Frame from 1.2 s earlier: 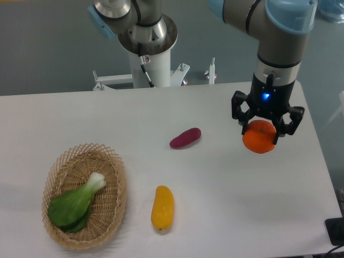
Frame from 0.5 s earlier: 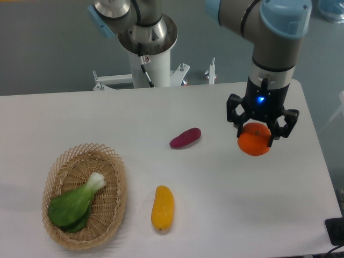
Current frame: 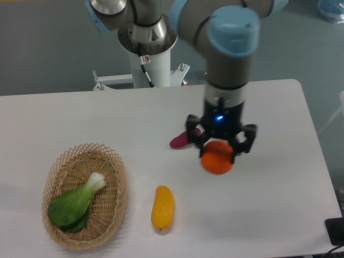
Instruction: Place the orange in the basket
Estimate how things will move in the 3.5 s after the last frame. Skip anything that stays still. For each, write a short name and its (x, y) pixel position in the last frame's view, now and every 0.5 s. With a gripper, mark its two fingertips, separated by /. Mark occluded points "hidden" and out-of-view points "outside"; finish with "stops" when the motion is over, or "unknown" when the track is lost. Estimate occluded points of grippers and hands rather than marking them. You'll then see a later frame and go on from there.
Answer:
orange: (217, 157) (151, 186) (102, 208) (92, 219) (95, 224) stops
gripper: (230, 160)/(201, 155) (162, 186)/(134, 182) (108, 210)/(81, 208) (102, 221)/(78, 218) (101, 221)/(73, 218) (98, 224)/(64, 219) (137, 218)/(101, 215) (205, 186)/(167, 180)

